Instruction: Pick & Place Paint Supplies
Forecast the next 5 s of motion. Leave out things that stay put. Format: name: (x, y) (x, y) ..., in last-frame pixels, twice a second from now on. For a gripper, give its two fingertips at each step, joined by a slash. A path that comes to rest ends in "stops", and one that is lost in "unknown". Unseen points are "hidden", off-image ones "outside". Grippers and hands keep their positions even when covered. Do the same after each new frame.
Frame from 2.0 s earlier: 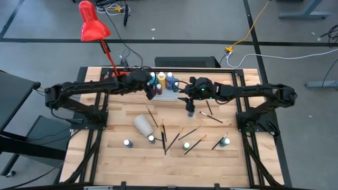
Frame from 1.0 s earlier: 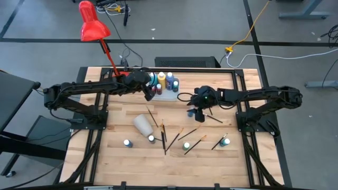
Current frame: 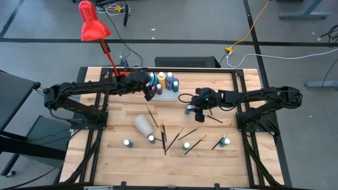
small blue paint bottle: (189, 109) (176, 103) (178, 90) (178, 88) (177, 90) (177, 92) (178, 90) stops
robot's left gripper: (151, 80)/(154, 85) (151, 80)/(154, 85) (151, 80)/(154, 85) (151, 80)/(154, 85) (151, 80)/(154, 85) (155, 76)/(158, 81) (158, 71)/(162, 76) (157, 75)/(160, 79) (146, 67)/(149, 72) (143, 69)/(146, 75) (143, 69)/(146, 75)
robot's right gripper: (188, 109)/(188, 106) (179, 104)/(178, 99) (180, 91)/(180, 87) (180, 90)/(180, 85) (176, 92)/(176, 87) (177, 93)/(178, 89) (178, 90)/(179, 86) (179, 88)/(180, 85) (173, 87)/(175, 84) stops

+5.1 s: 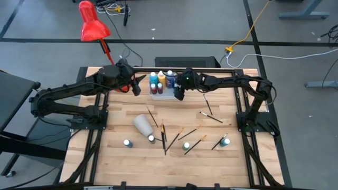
robot's left gripper: (143, 69)/(146, 75) (143, 69)/(146, 75) (143, 69)/(146, 75) (143, 69)/(146, 75) (143, 69)/(146, 75) (143, 69)/(146, 75) (142, 70)/(145, 75) (150, 91)/(150, 97) (154, 100)/(153, 107) stops
robot's right gripper: (173, 88)/(175, 83) (168, 89)/(170, 84) (168, 90)/(170, 85) (168, 90)/(170, 85) (169, 92)/(170, 86) (167, 101)/(168, 94) (167, 116)/(167, 108) (176, 145)/(173, 138) (180, 151)/(177, 145) (185, 151)/(181, 145) (185, 150)/(182, 144)

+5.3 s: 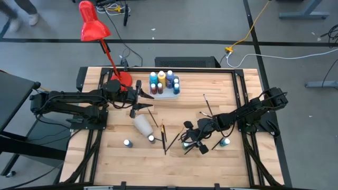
small green paint bottle: (185, 146) (182, 142) (172, 88) stops
robot's left gripper: (154, 98)/(153, 105) (150, 94)/(150, 100) (145, 88)/(145, 95) (146, 88)/(146, 95) (146, 88)/(146, 95) (146, 88)/(146, 95) (146, 88)/(146, 95) (146, 90)/(146, 97) (147, 93)/(147, 100) (147, 112)/(144, 118) (152, 128)/(149, 133)
robot's right gripper: (185, 148)/(182, 143) (181, 143)/(179, 139) (172, 88)/(173, 84) (165, 83)/(168, 80) (168, 84)/(170, 81) (168, 84)/(172, 81) (169, 83)/(172, 80) (164, 83)/(167, 79) (162, 88)/(165, 82) (159, 97)/(162, 91) (157, 107)/(159, 101)

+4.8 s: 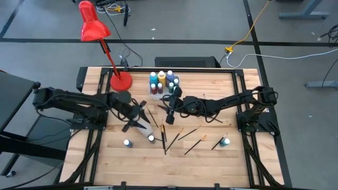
small black paint bottle: (152, 139) (152, 139) (152, 139) (153, 137) (157, 133) (164, 107) (166, 93) (166, 88) stops
robot's left gripper: (150, 123)/(147, 128) (155, 133)/(151, 138) (155, 136)/(152, 141) (156, 133)/(153, 138) (158, 131)/(155, 136) (164, 103)/(164, 108) (166, 85)/(167, 89) (165, 83)/(167, 87) (162, 82)/(165, 87) (164, 84)/(166, 89) (154, 95)/(155, 100)
robot's right gripper: (158, 105)/(160, 99) (158, 107)/(159, 101) (158, 107)/(159, 101) (158, 107)/(159, 101) (158, 107)/(159, 101) (173, 97)/(176, 91) (180, 96)/(183, 91) (181, 95)/(185, 90) (181, 95)/(184, 90) (181, 97)/(184, 92) (179, 101)/(182, 95)

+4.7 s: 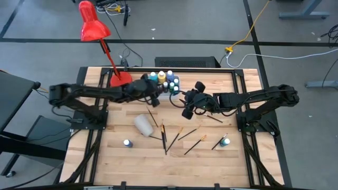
robot's left gripper: (162, 85)/(164, 90) (148, 110)/(147, 115) (137, 138)/(133, 141) (130, 146)/(125, 148) (130, 144)/(125, 147) (138, 141)/(135, 144) (142, 139)/(136, 144) (133, 143)/(128, 147) (136, 140)/(133, 144) (132, 143)/(128, 147) (132, 141)/(128, 145)
robot's right gripper: (180, 99)/(182, 94) (179, 101)/(182, 96) (178, 101)/(181, 96) (176, 99)/(178, 94) (175, 99)/(178, 94) (175, 99)/(178, 93) (174, 100)/(177, 94) (170, 105)/(172, 99) (167, 108)/(169, 103) stops

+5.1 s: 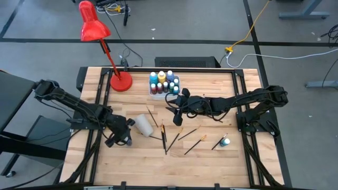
small navy paint bottle: (127, 141) (127, 140) (140, 121) (153, 103) (157, 92) stops
robot's left gripper: (131, 140)/(127, 144) (131, 140)/(128, 143) (145, 130)/(143, 134) (155, 98)/(156, 102) (159, 86)/(161, 90) (158, 89)/(160, 92) (159, 87)/(162, 92) (159, 87)/(162, 92) (158, 85)/(161, 89) (157, 81)/(160, 86) (156, 81)/(160, 86)
robot's right gripper: (166, 108)/(168, 102) (166, 108)/(168, 102) (165, 107)/(167, 101) (165, 106)/(167, 100) (171, 104)/(173, 99) (171, 103)/(173, 98) (171, 104)/(173, 98) (173, 106)/(175, 99) (181, 116)/(182, 109) (197, 126)/(197, 119) (208, 137)/(207, 129)

